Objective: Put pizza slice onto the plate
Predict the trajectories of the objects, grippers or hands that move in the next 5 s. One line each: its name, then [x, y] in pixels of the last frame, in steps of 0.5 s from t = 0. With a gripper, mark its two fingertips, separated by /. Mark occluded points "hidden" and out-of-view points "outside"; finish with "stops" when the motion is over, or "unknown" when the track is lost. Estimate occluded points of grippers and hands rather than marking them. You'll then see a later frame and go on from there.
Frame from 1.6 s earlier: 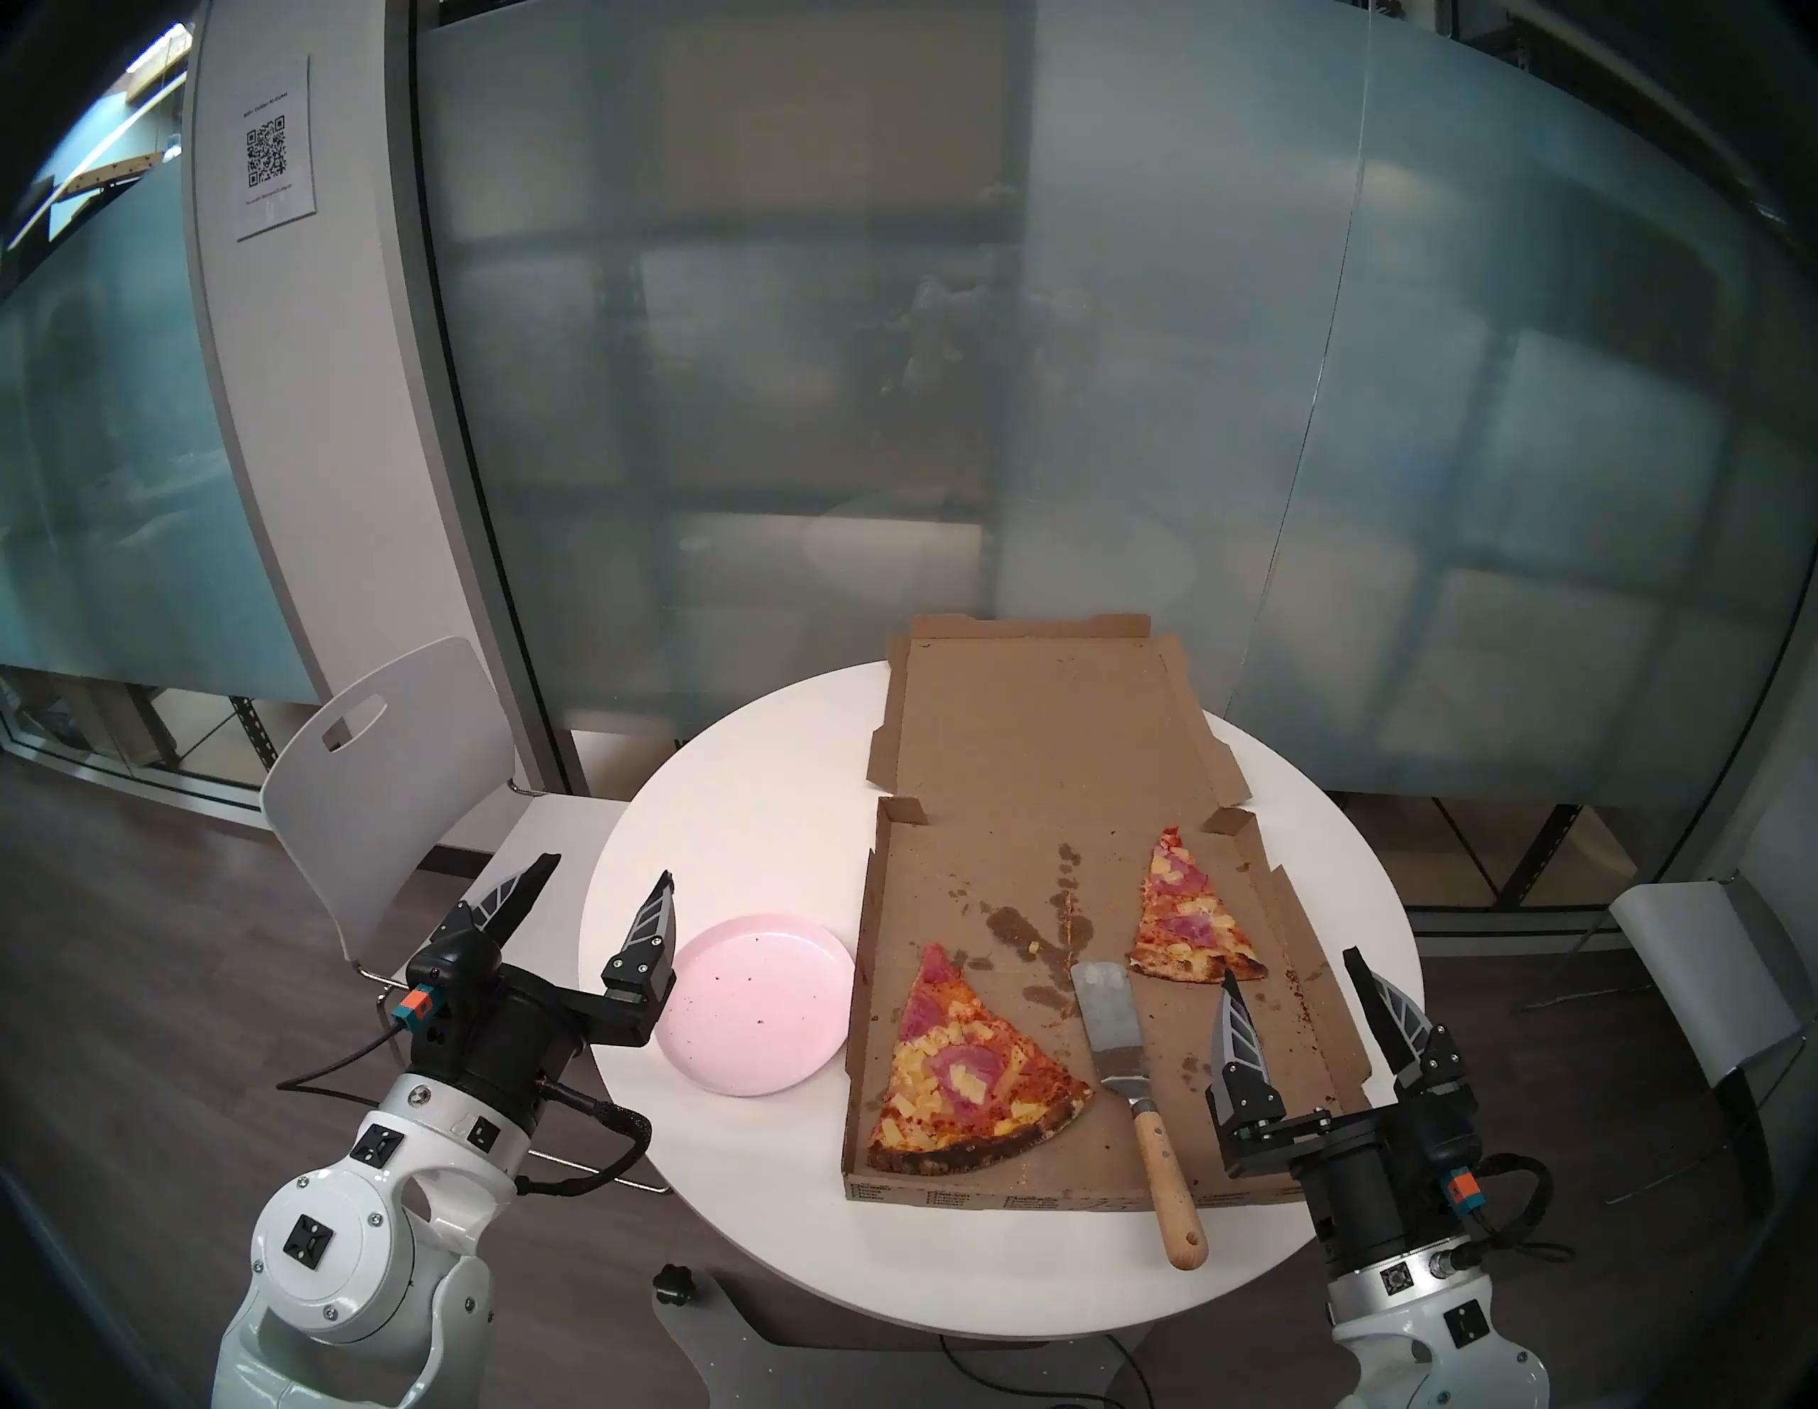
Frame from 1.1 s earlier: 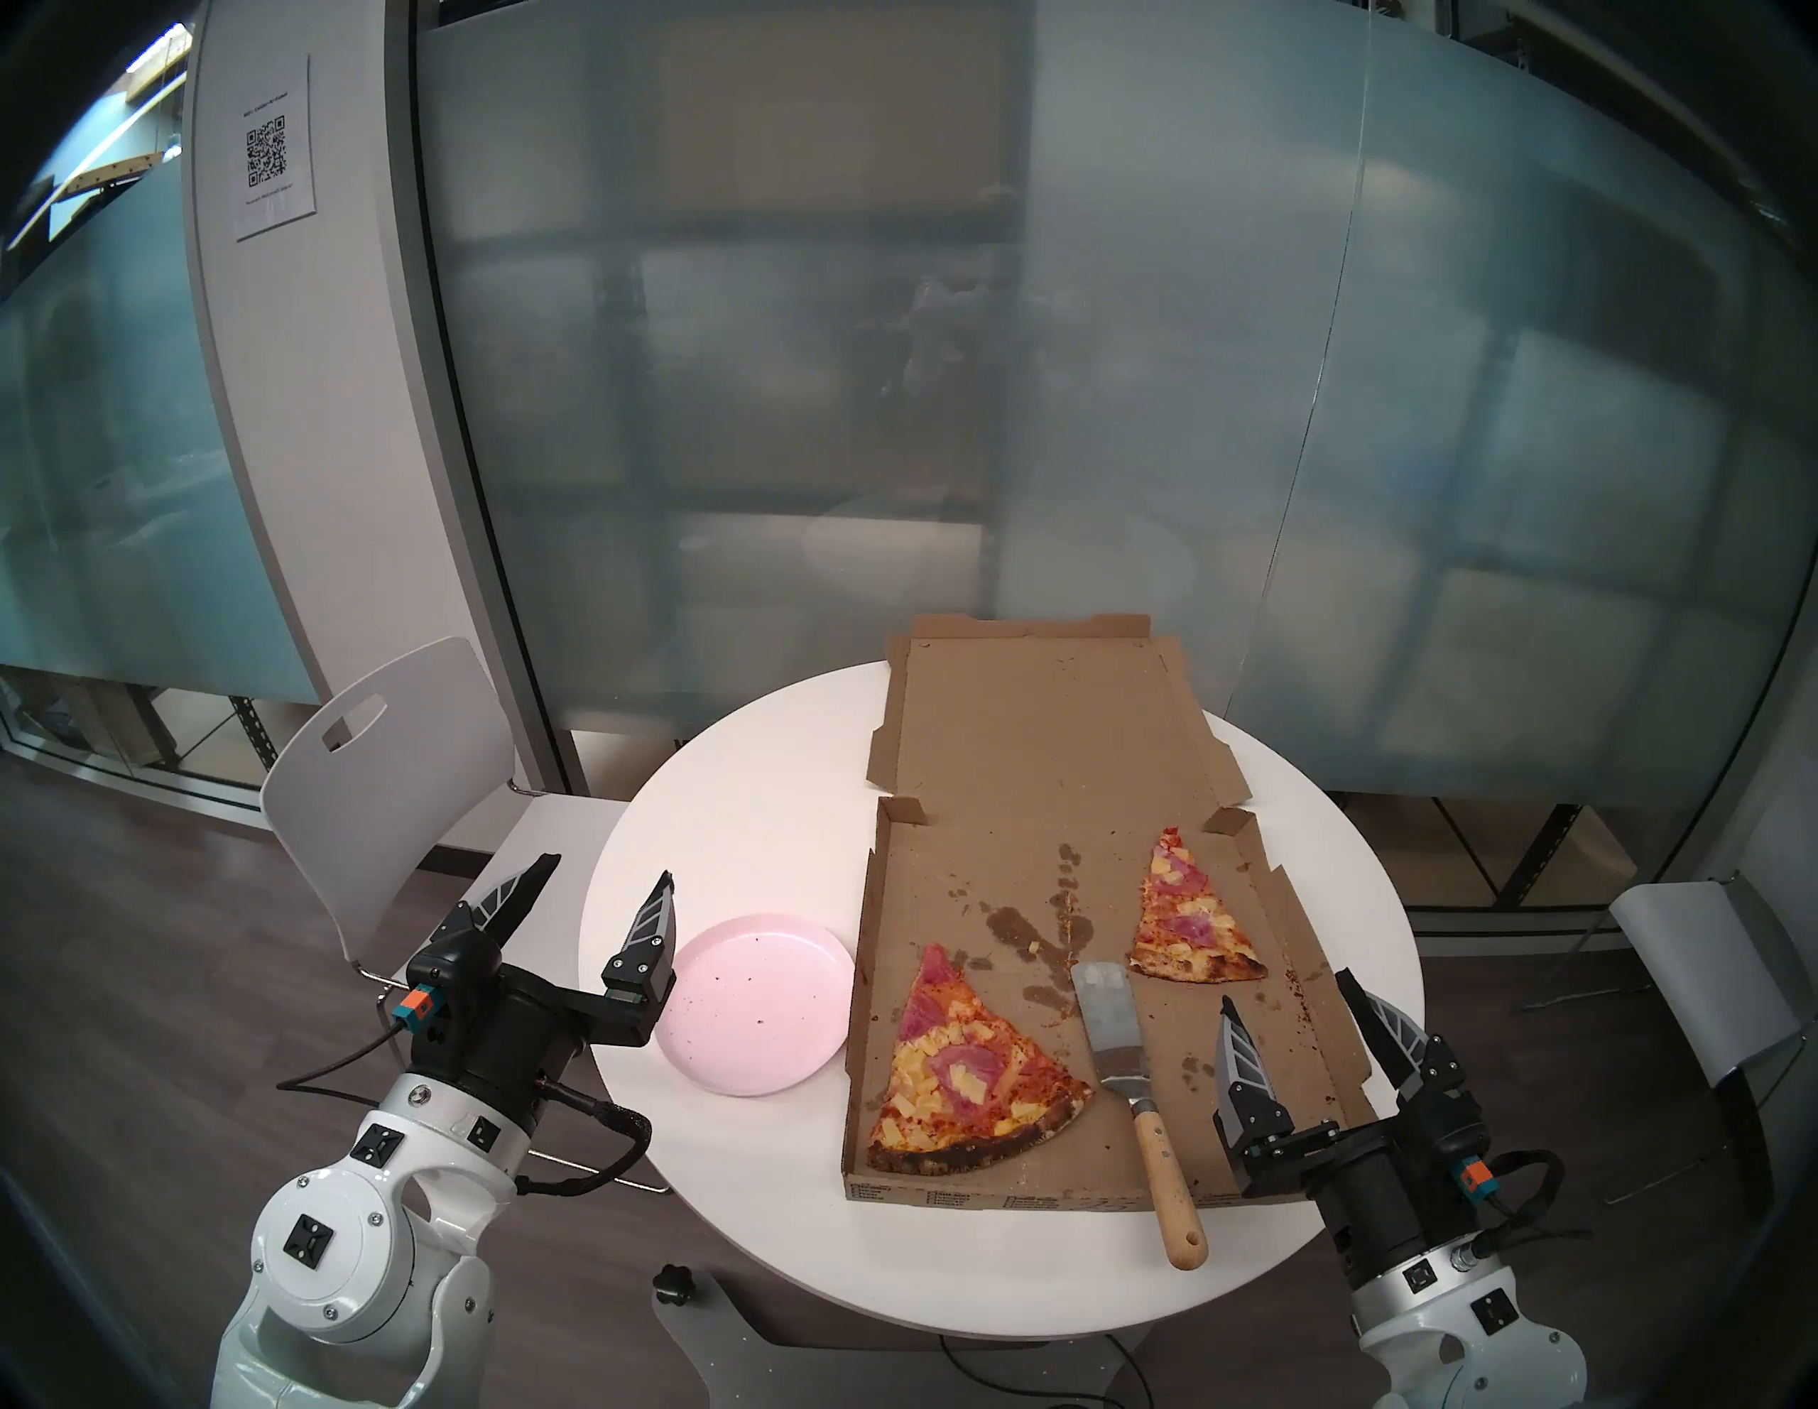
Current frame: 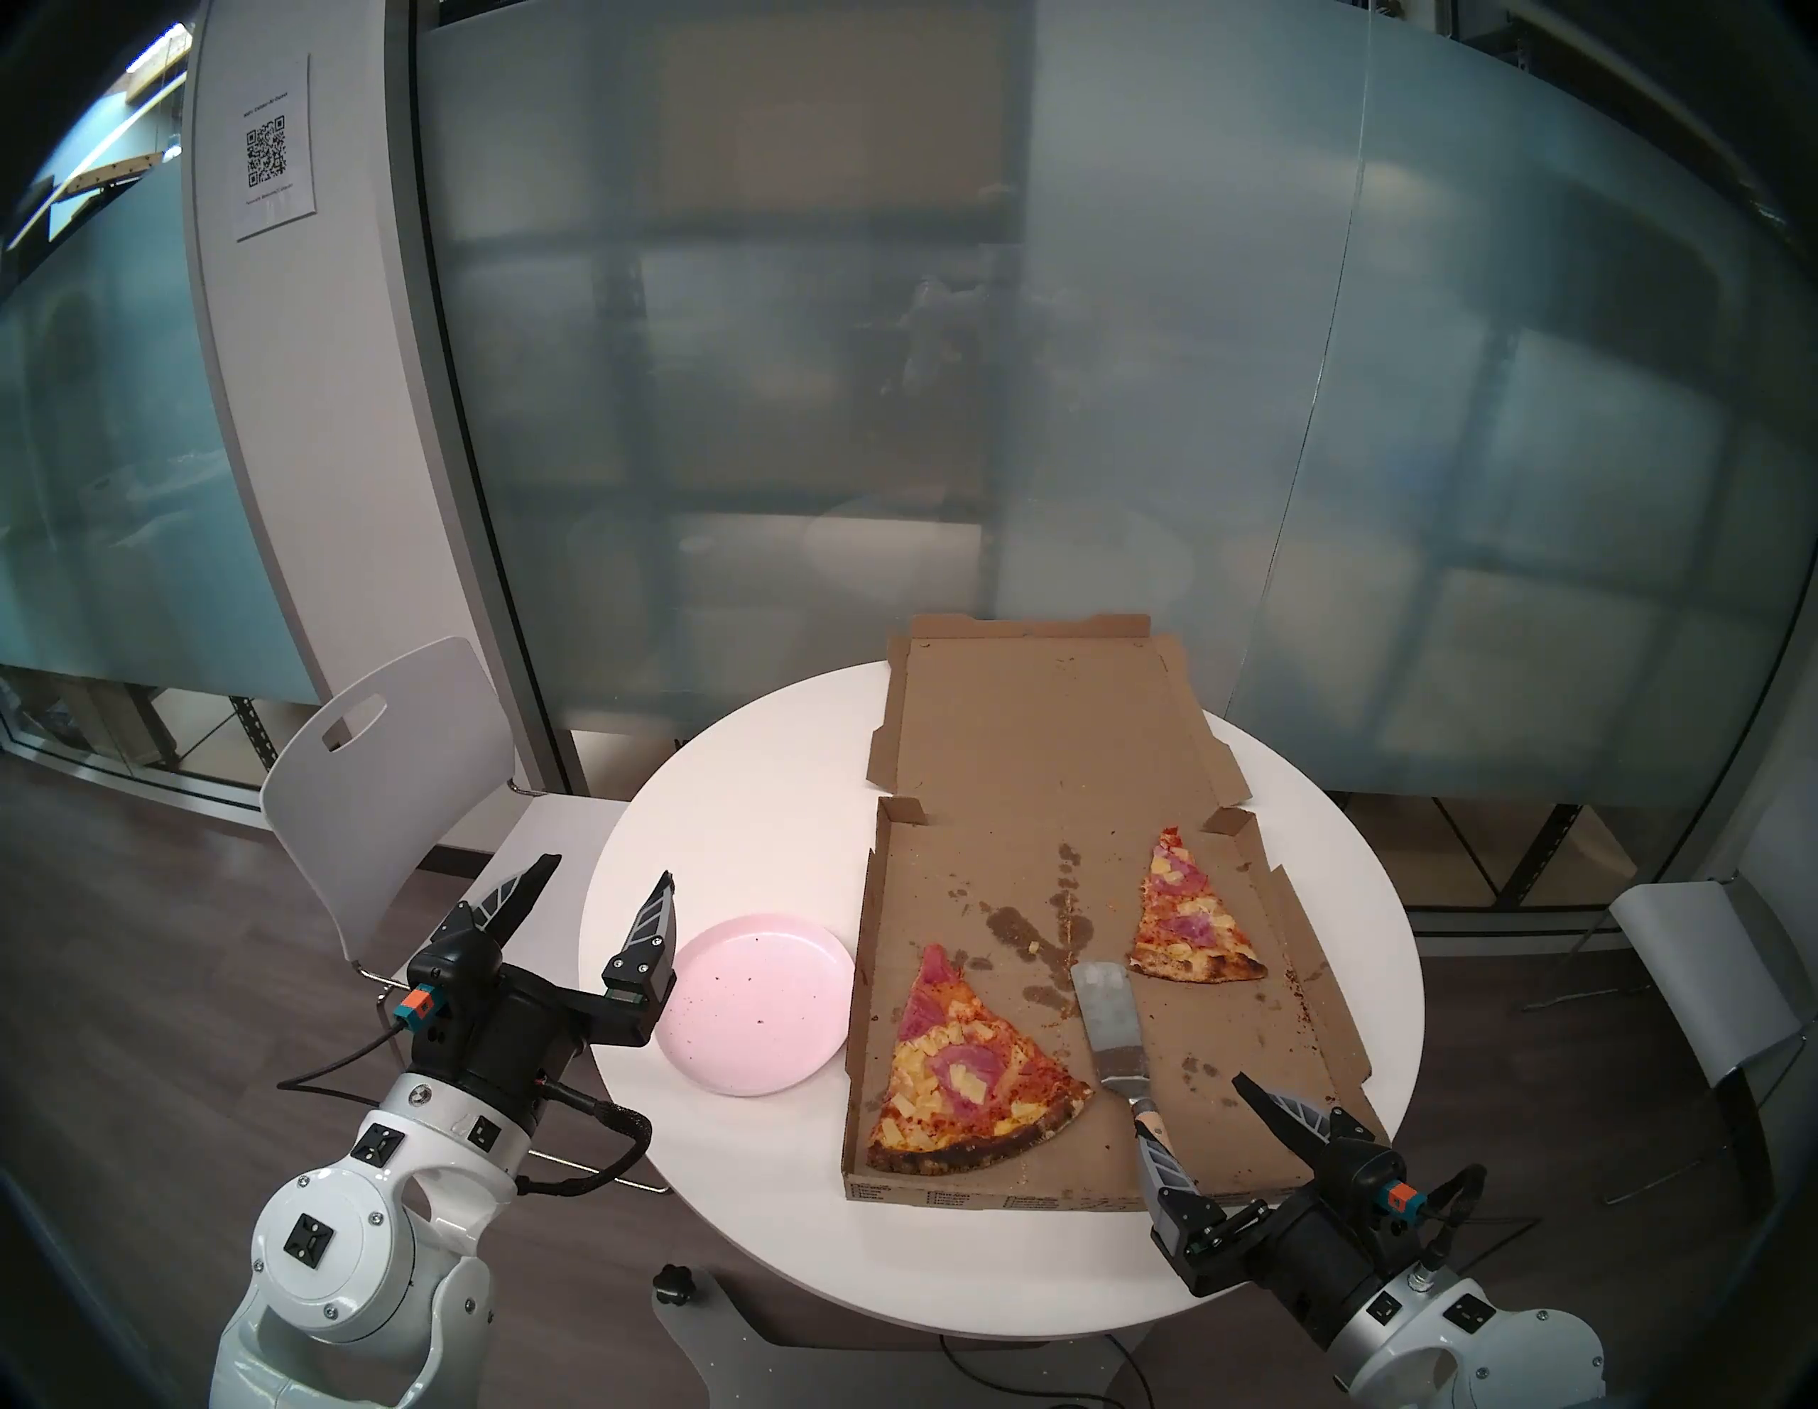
robot's right gripper: [1233, 1087]/[1138, 1124] [1217, 1113]/[1126, 1158] [1216, 1123]/[1138, 1168] [1184, 1117]/[1115, 1161] [1179, 1121]/[1112, 1165] [1166, 1135]/[1113, 1172] [1155, 1145]/[1118, 1173] [1151, 1146]/[1124, 1167] [1169, 1142]/[1158, 1151] [1173, 1136]/[1170, 1138] [1167, 1149]/[1126, 1185]

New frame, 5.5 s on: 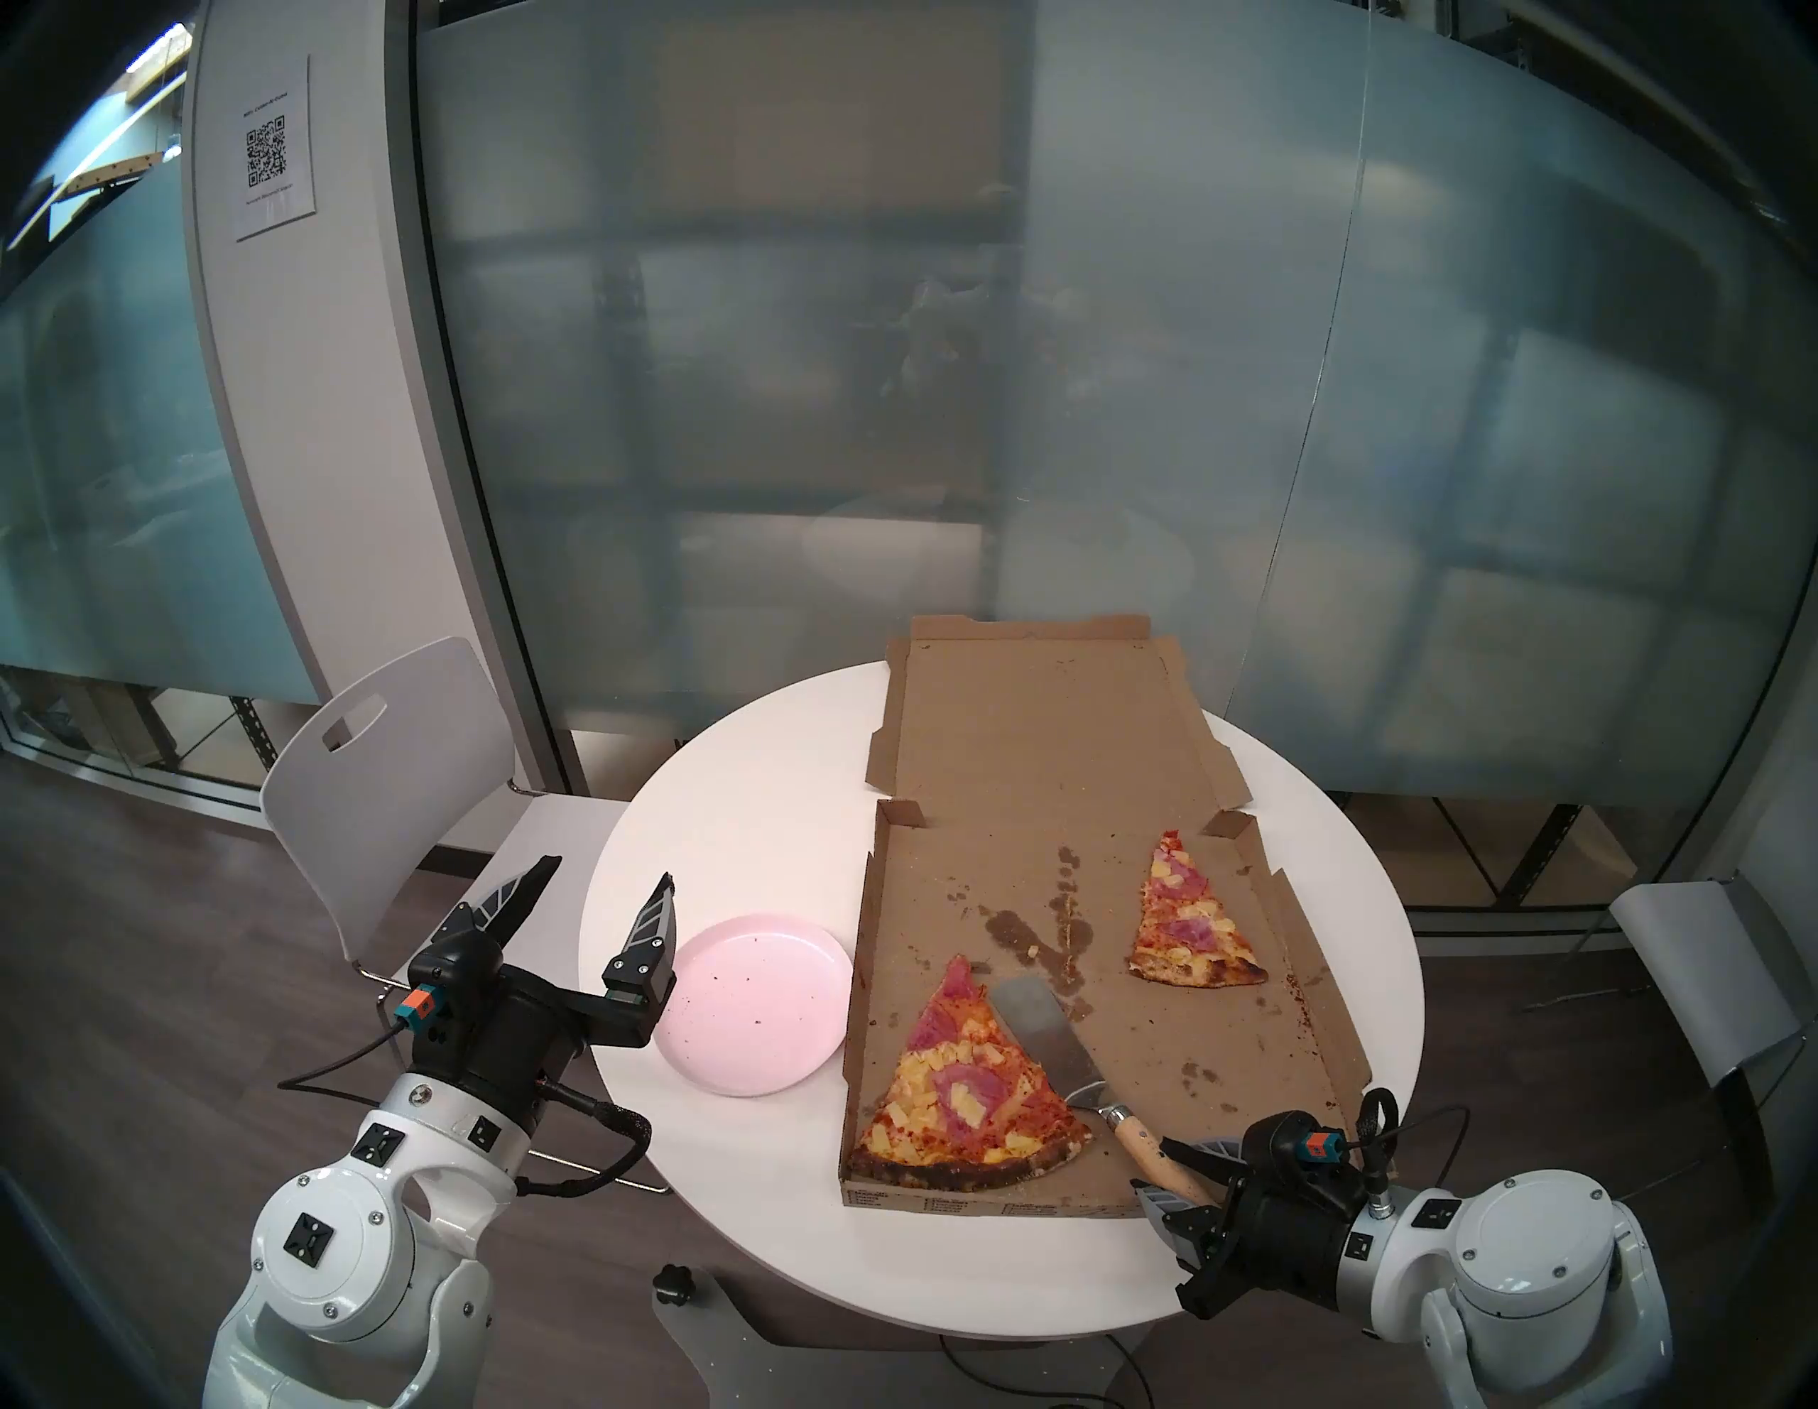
spatula with wooden handle: [1105, 1099] [1103, 1098] [1099, 1093] [1118, 1082] [1164, 1066] [1207, 1101] [1207, 1112] [1196, 1115] [1186, 1114] [1184, 1106] [1207, 1122]
robot's right gripper: [1173, 1144]/[1128, 1186] [1172, 1154]/[1134, 1192] [1166, 1150]/[1138, 1178] [1190, 1126]/[1175, 1142] [1257, 1119]/[1242, 1136] [1301, 1164]/[1290, 1184] [1312, 1167]/[1304, 1187] [1294, 1163]/[1288, 1181] [1283, 1155]/[1278, 1174] [1286, 1135]/[1280, 1153] [1312, 1158]/[1307, 1177]

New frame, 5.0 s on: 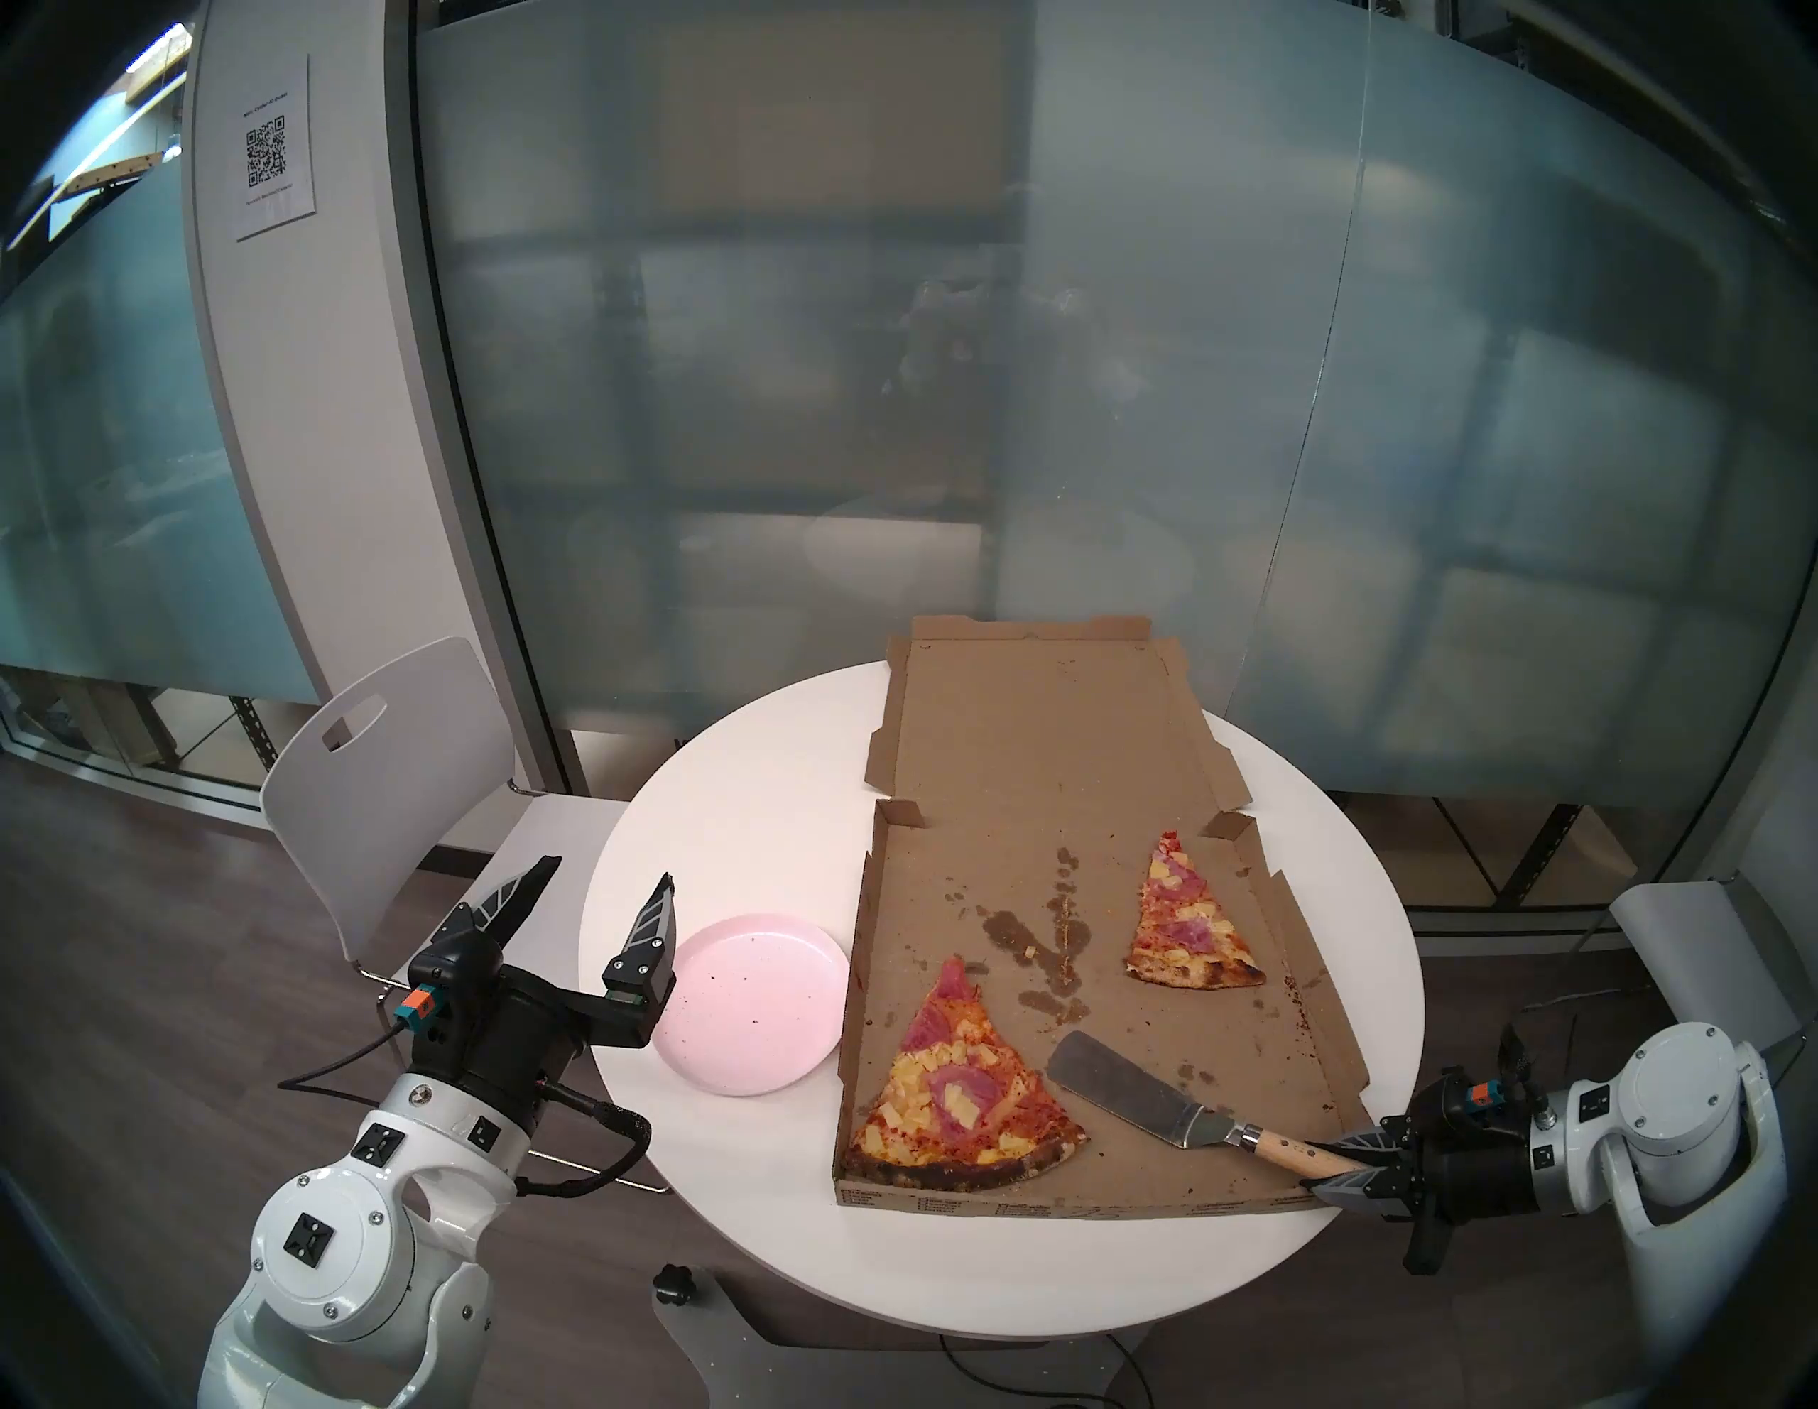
spatula with wooden handle: [1207, 1122] [1182, 1122] [1173, 1118] [1169, 1110] [1164, 1108] [1161, 1107] [1155, 1101] stops
robot's left gripper: [559, 861]/[664, 875] [559, 861]/[664, 875] [559, 861]/[664, 875] [574, 882]/[680, 906] [624, 977]/[722, 1027] [682, 1029]/[772, 1087] [706, 1058]/[755, 1091] [757, 1113]/[771, 1124] [789, 1134]/[793, 1137] [804, 1137]/[807, 1140] [777, 1150]/[780, 1153]
robot's right gripper: [1312, 1158]/[1307, 1177] [1279, 1161]/[1275, 1180] [1269, 1151]/[1265, 1170] [1270, 1141]/[1265, 1159] [1260, 1139]/[1255, 1158] [1257, 1138]/[1253, 1157] [1251, 1132]/[1247, 1150] [1237, 1128]/[1233, 1146] [1243, 1121]/[1239, 1139] [1247, 1123]/[1243, 1141] [1233, 1130]/[1229, 1148]

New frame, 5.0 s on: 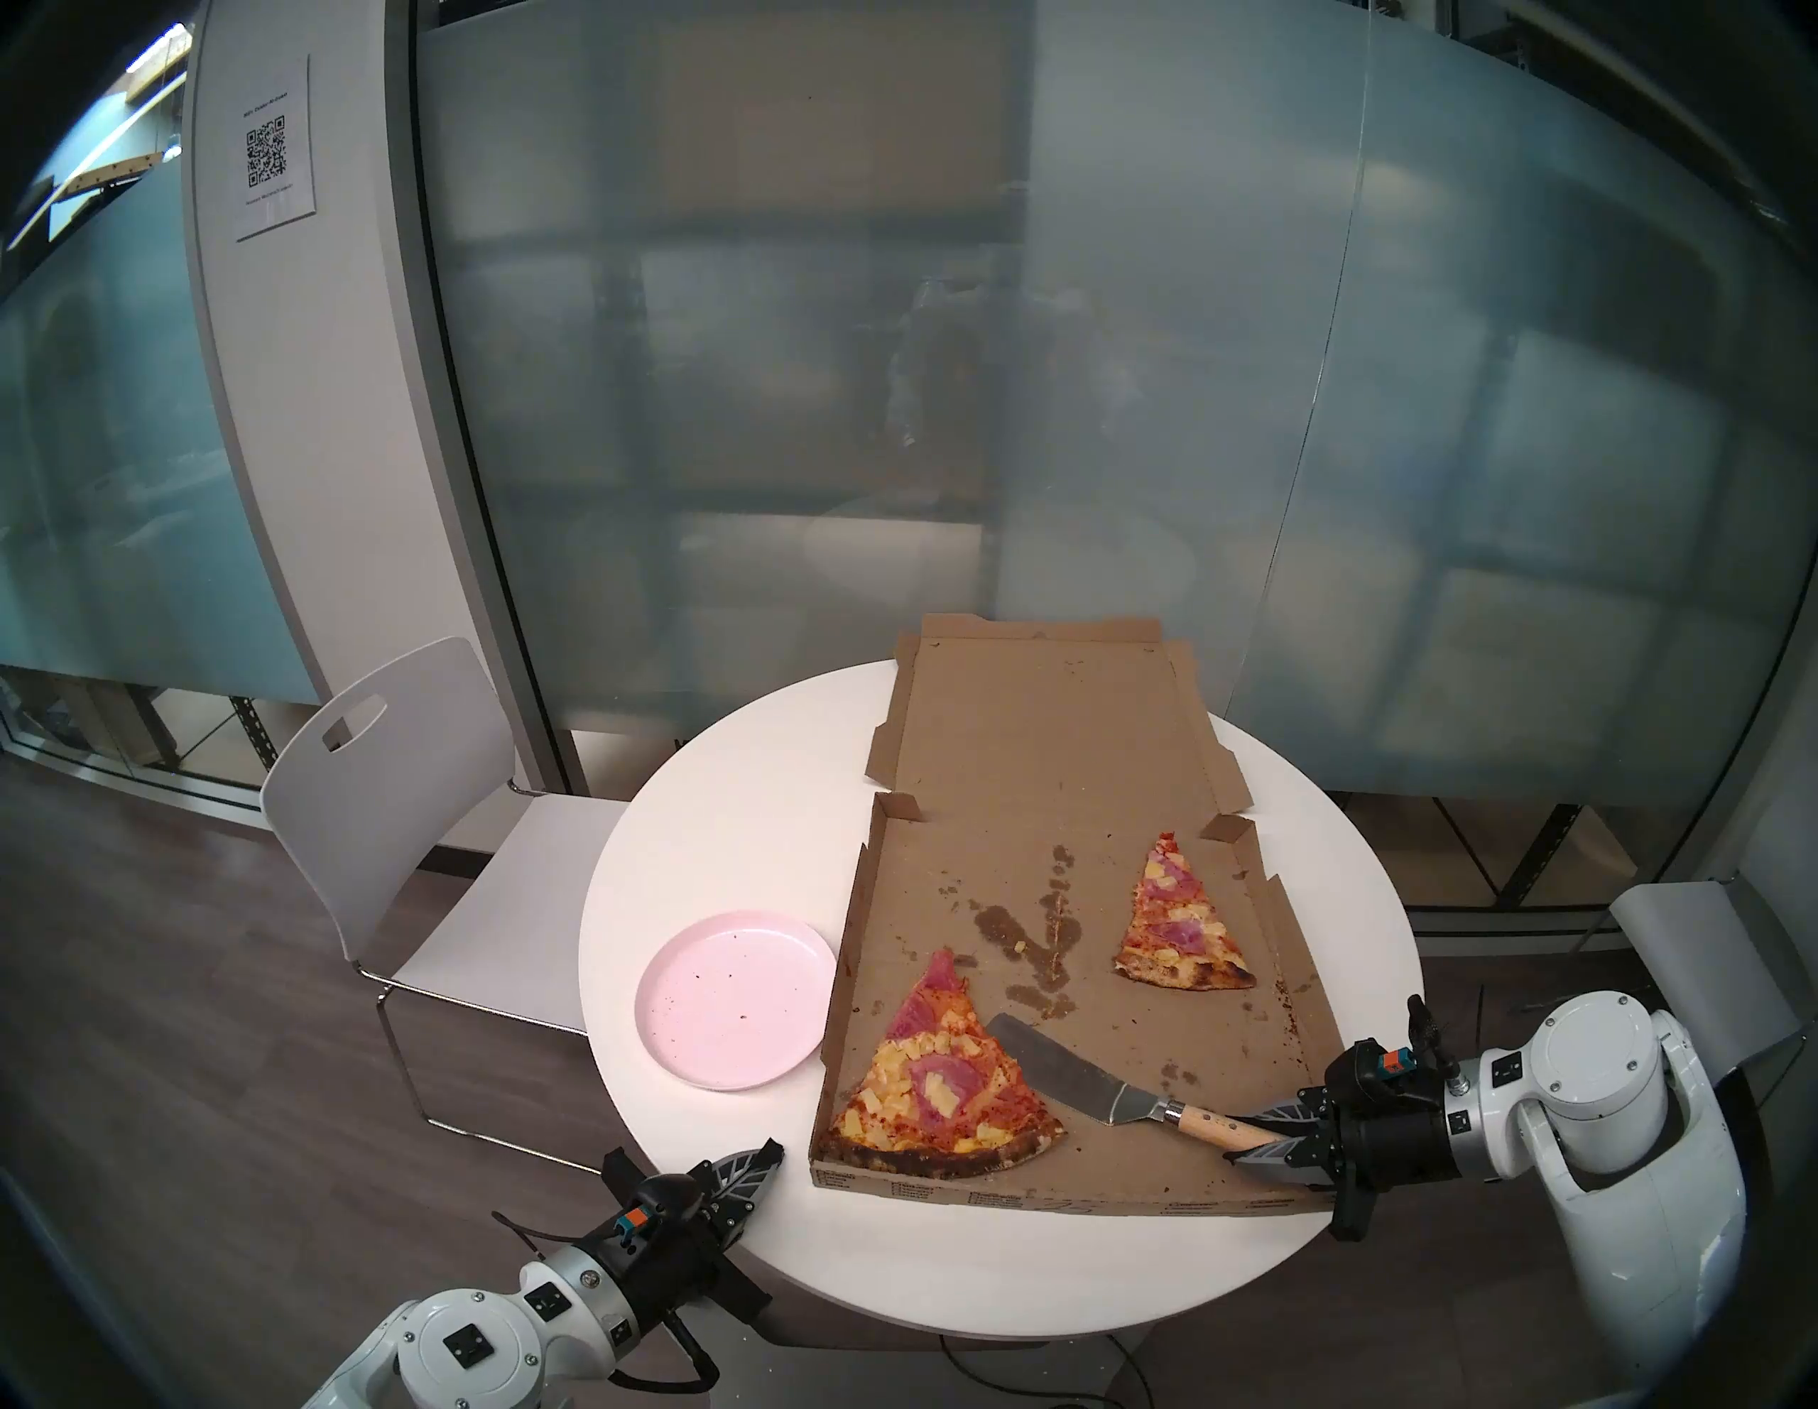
pink plate: [736, 1000] [736, 1000] [744, 996] [737, 987] [721, 968] stops
robot's left gripper: [777, 1150]/[780, 1153] [795, 1120]/[798, 1123] [798, 1113]/[801, 1115] [732, 1073]/[734, 1076] [688, 1059]/[690, 1060] [678, 1074]/[680, 1075] [668, 1000]/[670, 1001] [653, 880]/[656, 882] [654, 854]/[657, 856] [638, 848]/[643, 853] [684, 1018]/[705, 1033]

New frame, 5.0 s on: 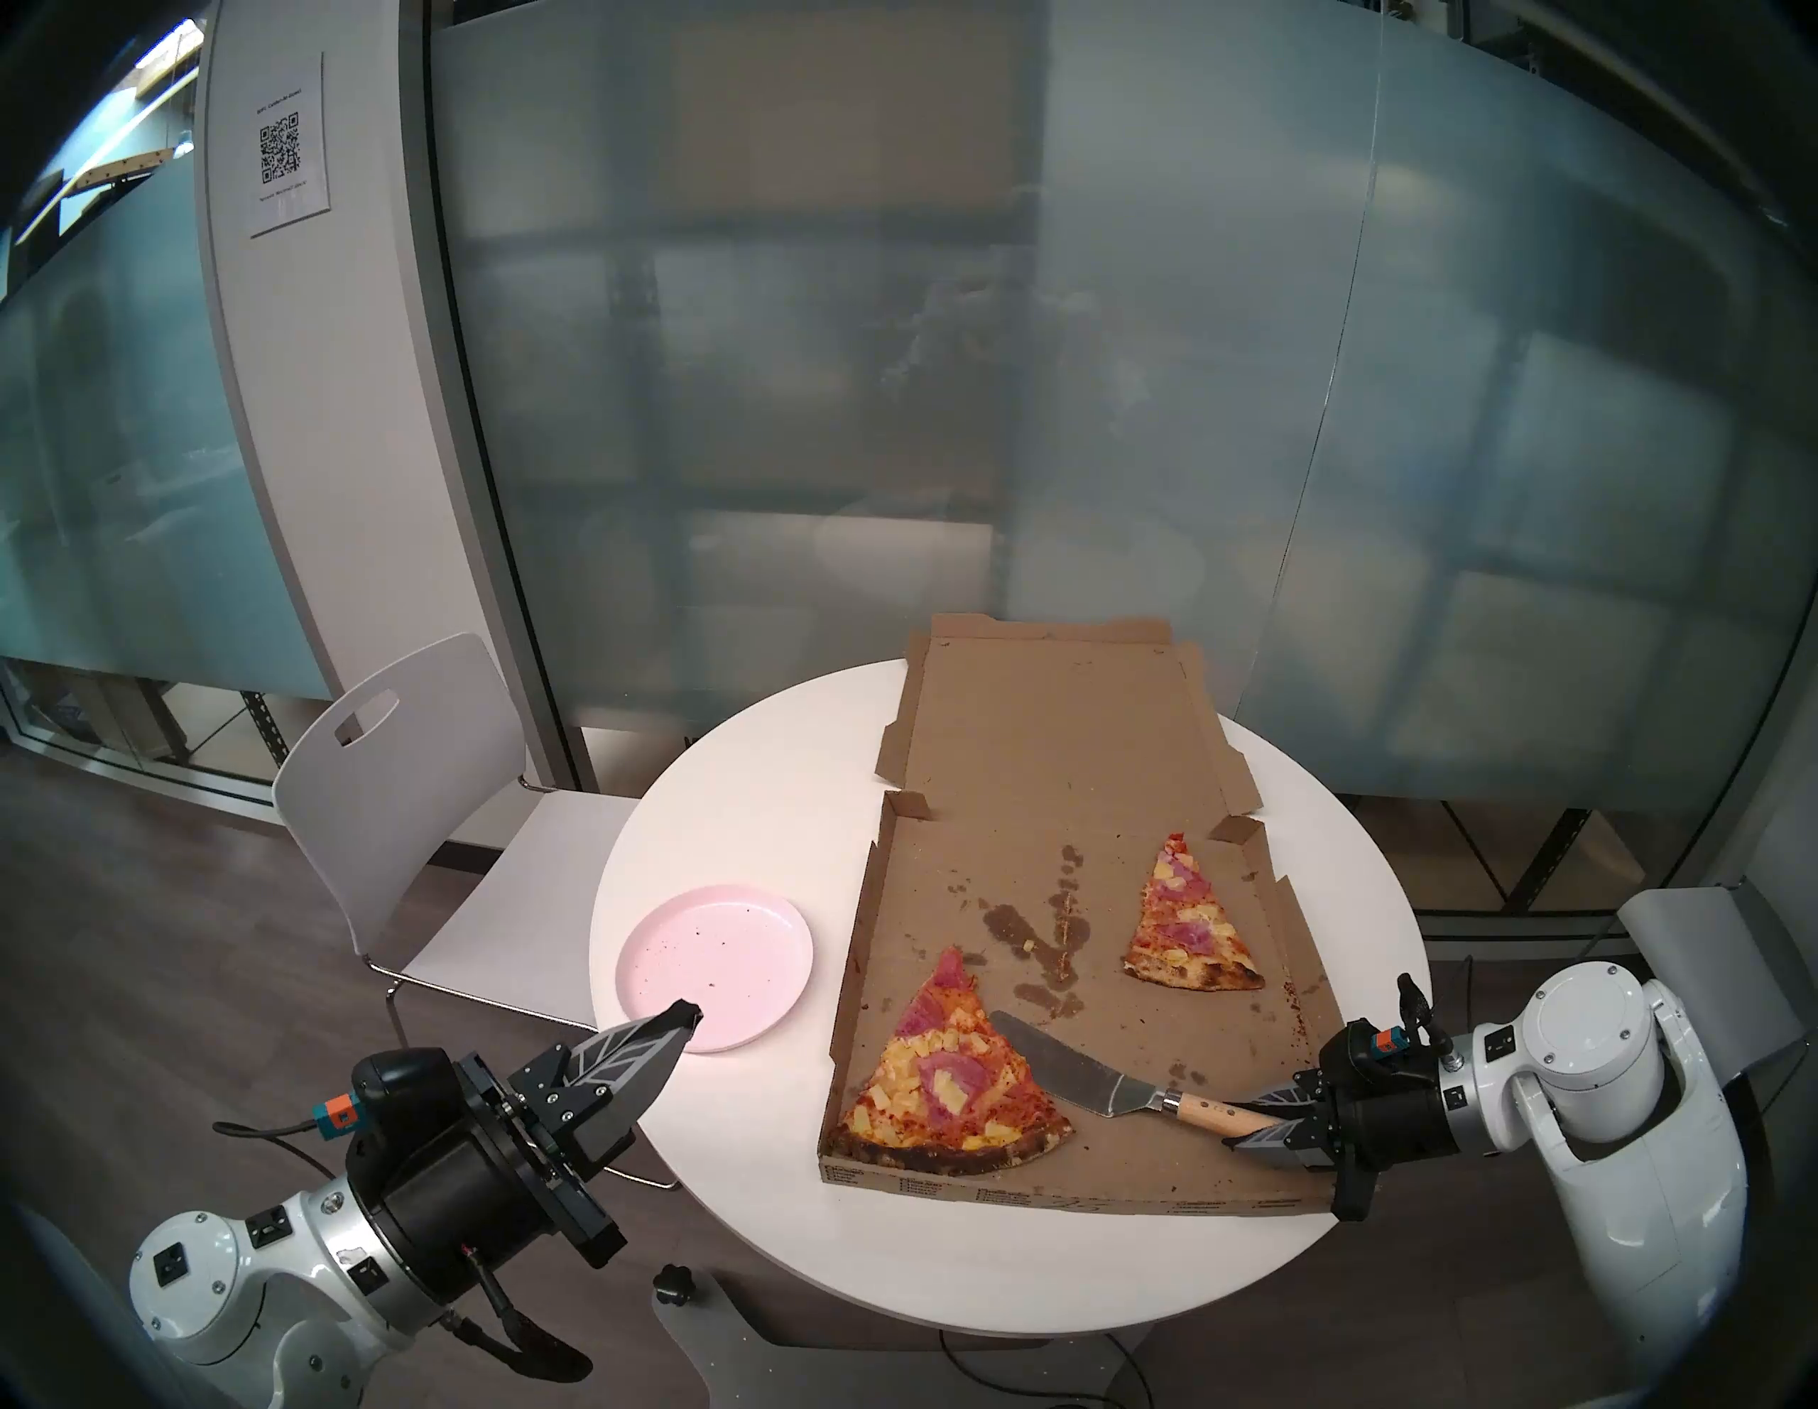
spatula with wooden handle: [1145, 1091] [1151, 1092] [1179, 1096] [1188, 1097] [1176, 1098] [1165, 1099] [1137, 1093] [1105, 1086] [1090, 1086] [1083, 1100] [1071, 1110]
robot's left gripper: [684, 1018]/[705, 1033] [708, 1136]/[711, 1139] [714, 1141]/[717, 1143] [731, 1153]/[735, 1155] [748, 1168]/[751, 1171] [750, 1167]/[753, 1169] [763, 1170]/[766, 1172] [795, 1170]/[799, 1172] [786, 1140]/[789, 1142] [763, 1129]/[767, 1131] [724, 1109]/[727, 1111]
robot's right gripper: [1232, 1116]/[1229, 1134] [1241, 1116]/[1237, 1133] [1275, 1125]/[1272, 1143] [1296, 1114]/[1294, 1132] [1288, 1121]/[1287, 1138] [1255, 1119]/[1254, 1136] [1231, 1108]/[1230, 1124] [1200, 1092]/[1200, 1109] [1186, 1093]/[1186, 1110] [1182, 1105]/[1184, 1122] [1168, 1116]/[1168, 1133]

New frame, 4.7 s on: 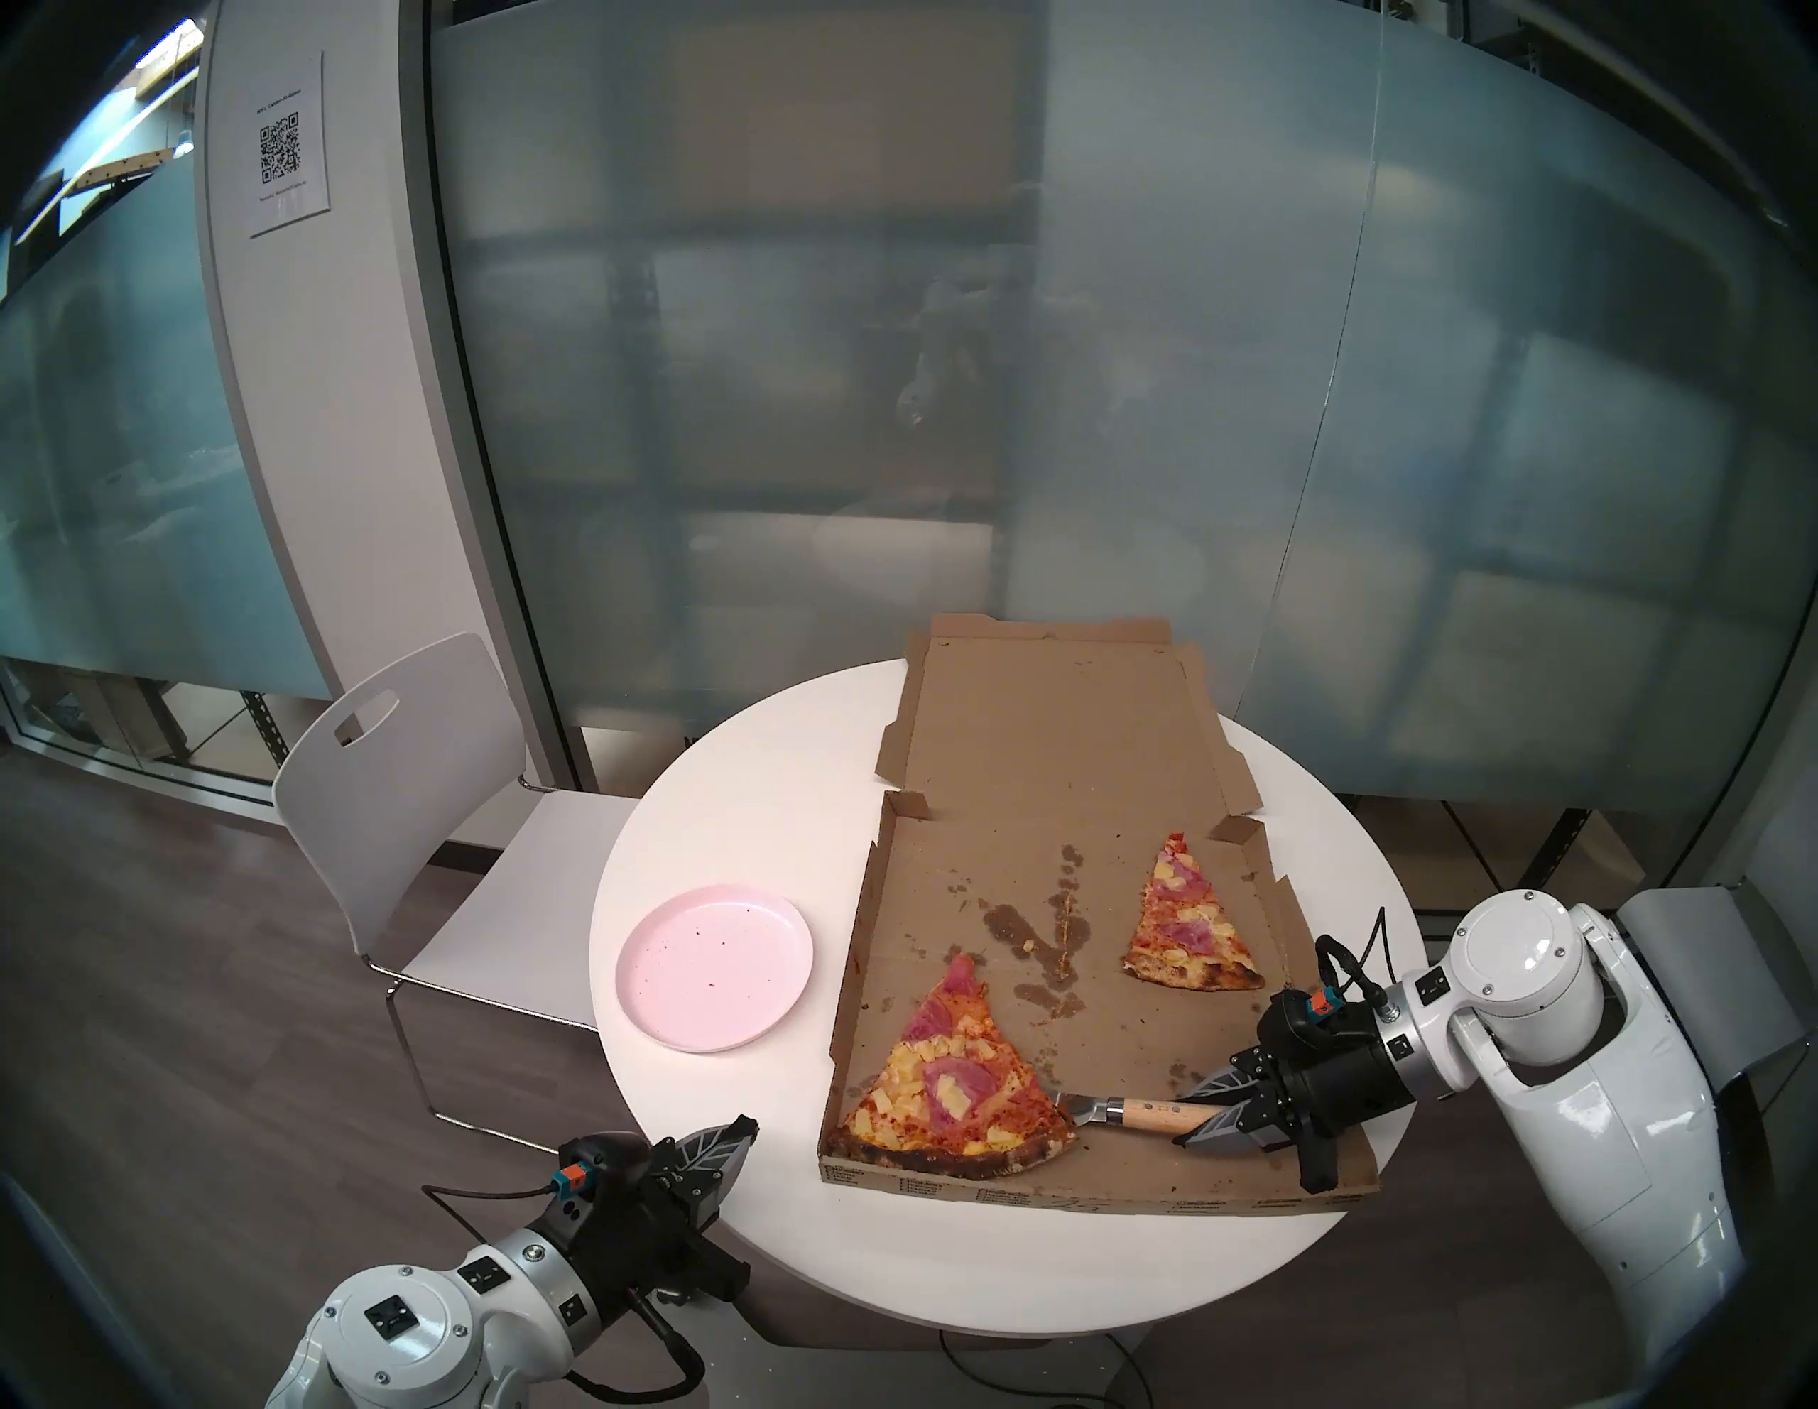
spatula with wooden handle: [1080, 1108] [1065, 1111] [1068, 1100] [1071, 1088] [1068, 1074] [1028, 1027] [972, 985] [914, 965] [856, 949] [817, 948] [805, 952]
large pizza slice: [957, 1082] [946, 1082] [947, 1076] [948, 1070] [943, 1061] [903, 1016] [849, 974] [791, 959] [733, 950] [698, 951] [690, 954]
robot's left gripper: [749, 1119]/[752, 1121] [700, 1105]/[703, 1107] [660, 1101]/[663, 1102] [664, 1103]/[667, 1105] [634, 1080]/[637, 1081] [581, 1076]/[584, 1077] [517, 1073]/[520, 1074] [473, 1067]/[476, 1068] [459, 1066]/[462, 1067] [454, 1076]/[457, 1077] [441, 1084]/[444, 1085]
robot's right gripper: [1177, 1111]/[1178, 1129] [1162, 1114]/[1163, 1132] [1173, 1103]/[1173, 1121] [1174, 1110]/[1173, 1128] [1175, 1085]/[1174, 1103] [1135, 1036]/[1134, 1054] [1076, 995]/[1074, 1013] [1011, 968]/[1008, 984] [950, 949]/[948, 965] [917, 954]/[914, 970] [900, 955]/[897, 971]

